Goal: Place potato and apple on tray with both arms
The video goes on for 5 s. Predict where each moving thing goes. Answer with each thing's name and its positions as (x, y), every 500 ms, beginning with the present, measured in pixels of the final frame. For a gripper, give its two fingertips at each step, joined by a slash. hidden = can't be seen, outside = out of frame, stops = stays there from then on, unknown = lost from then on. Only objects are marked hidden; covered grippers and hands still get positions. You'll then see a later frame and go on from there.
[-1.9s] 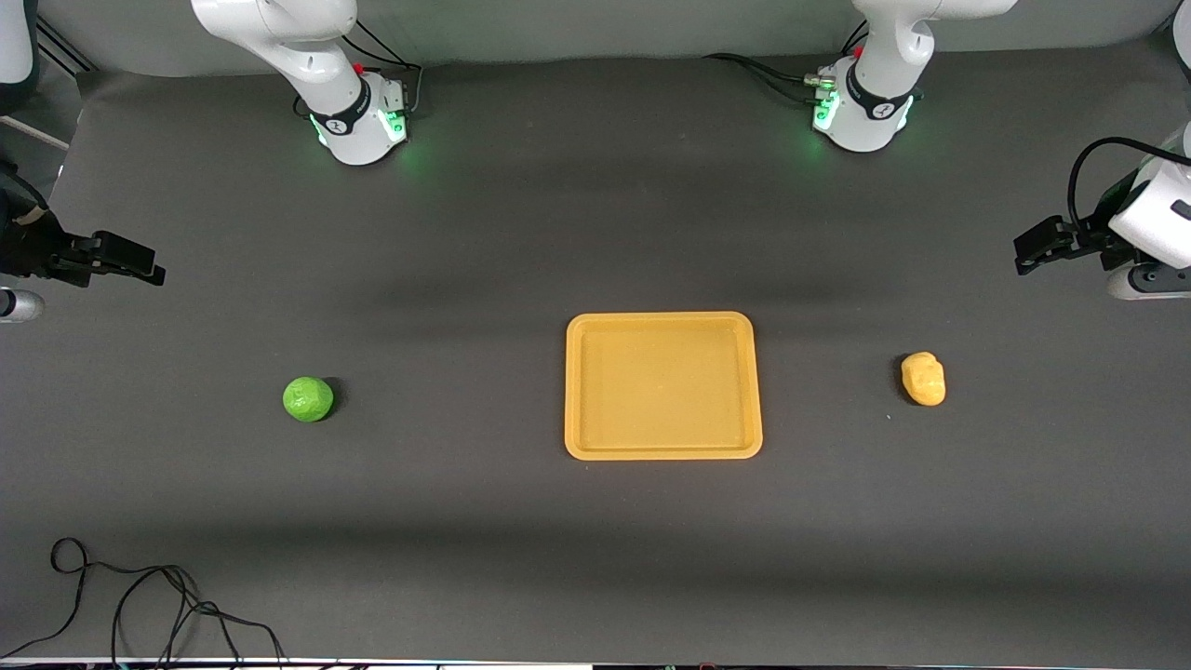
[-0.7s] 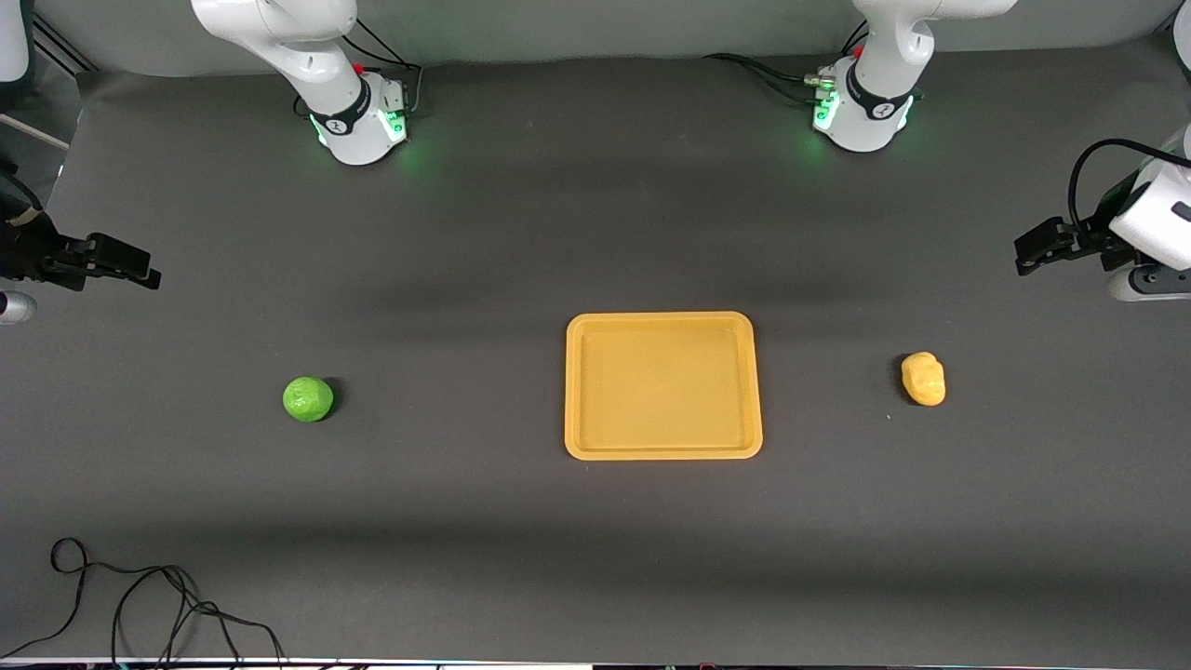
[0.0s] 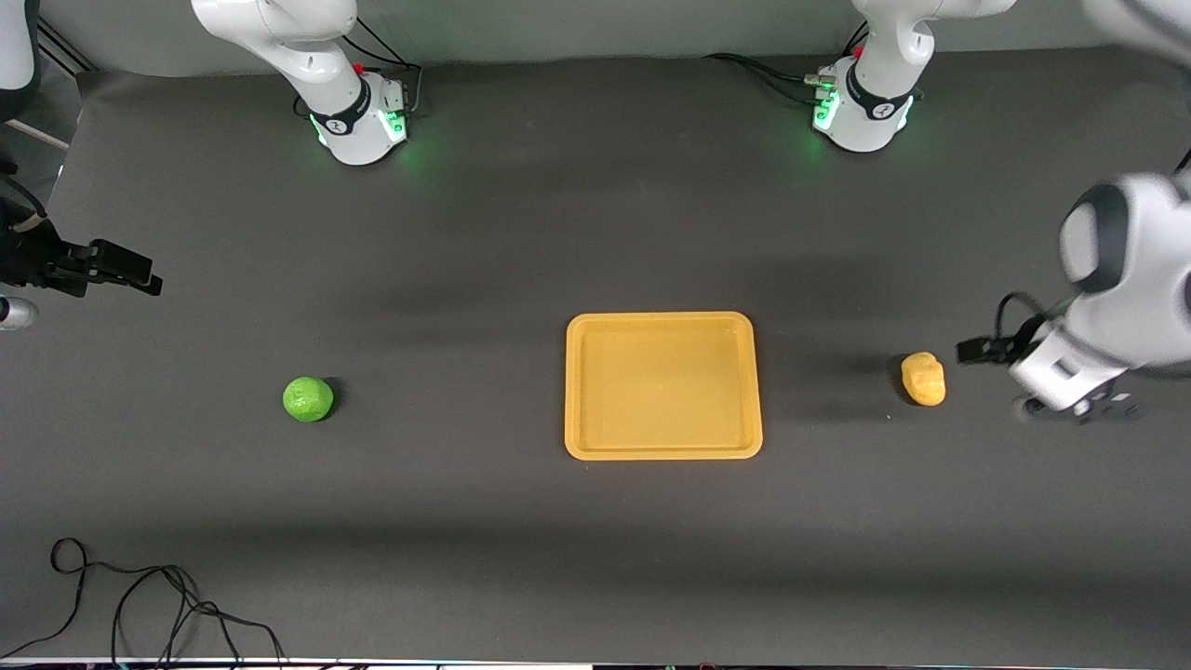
yellow potato: (923, 378) (923, 378) (923, 378) (923, 378) (928, 376) (923, 353) (806, 335) hidden (733, 378) hidden hidden
robot's left gripper: (966, 358)/(1031, 357) (919, 384)/(975, 385) (908, 381)/(960, 382) (905, 383)/(945, 384) (912, 380)/(945, 381) (911, 344)/(953, 349) (774, 345)/(814, 347) (709, 375)/(743, 373) (702, 378)/(735, 376) (706, 381)/(740, 377) (699, 391)/(752, 384)
robot's right gripper: (87, 290)/(156, 288) (86, 290)/(155, 288) (86, 290)/(155, 288) (86, 291)/(156, 288) (86, 290)/(155, 289) (89, 309)/(159, 307) (145, 365)/(209, 358) (207, 387)/(263, 378) (253, 396)/(303, 388) (271, 400)/(319, 392) (281, 405)/(320, 398)

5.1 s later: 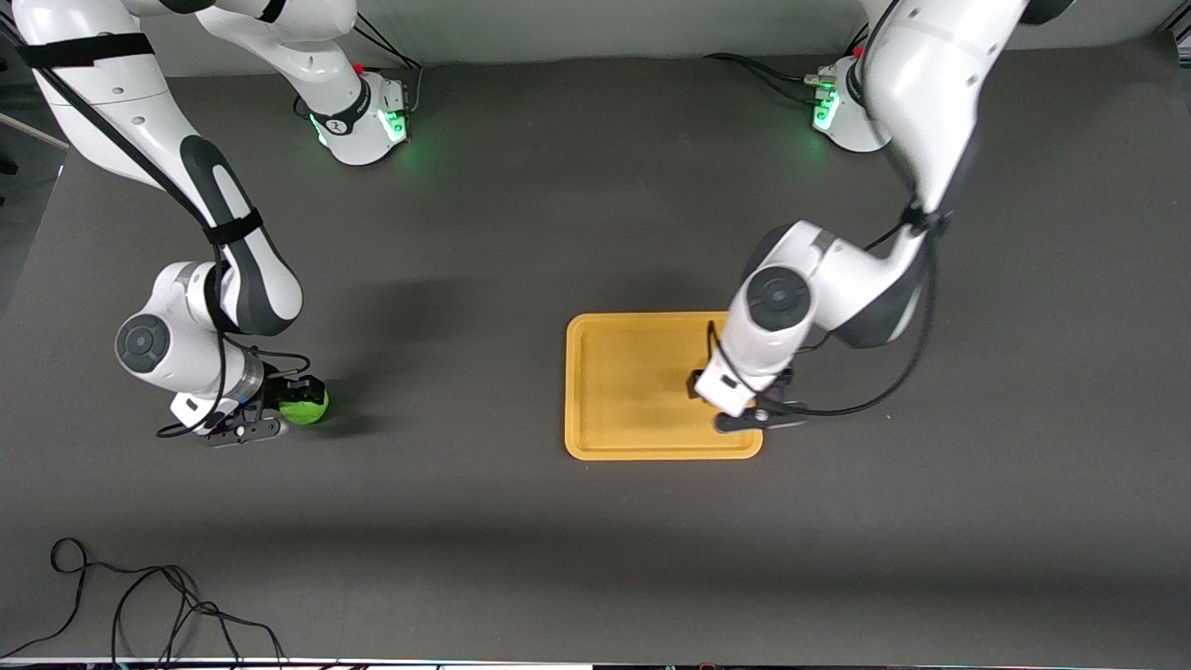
green apple: (303, 400) (239, 382) (195, 362) (368, 326) (600, 324) (632, 351) (651, 375) (651, 386) stops
robot's left gripper: (707, 396)/(761, 388) (855, 371)/(923, 366) (973, 323)/(1049, 325) (983, 298)/(1060, 303) (987, 285)/(1064, 290) (989, 282)/(1066, 286) (998, 278)/(1077, 282) (1006, 280)/(1086, 284) stops
robot's right gripper: (283, 405)/(318, 399) (252, 413)/(290, 406) (152, 366)/(200, 356) (337, 330)/(388, 324) (567, 337)/(614, 334) (633, 349)/(673, 345) (629, 380)/(666, 379) (628, 388)/(666, 387) (628, 389)/(672, 387) (608, 373)/(663, 373) (487, 346)/(555, 352)

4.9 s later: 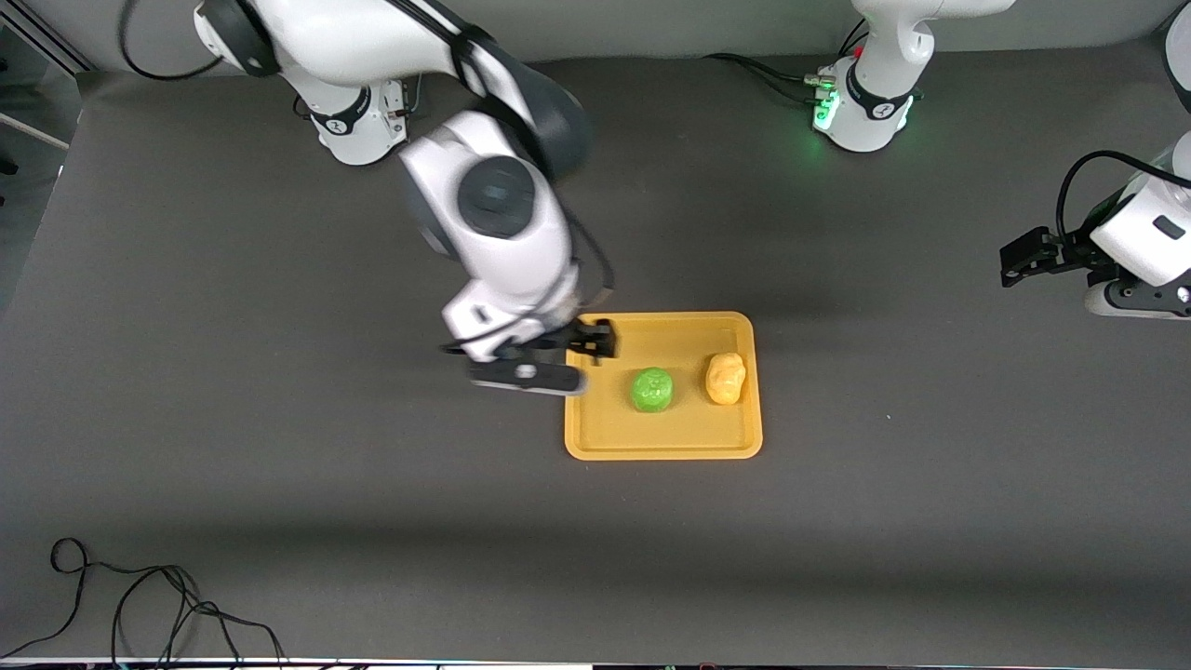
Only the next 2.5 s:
robot's right gripper: (530, 352)/(594, 359) (343, 329)/(417, 330) (163, 304)/(235, 301) (96, 303)/(165, 303) stops

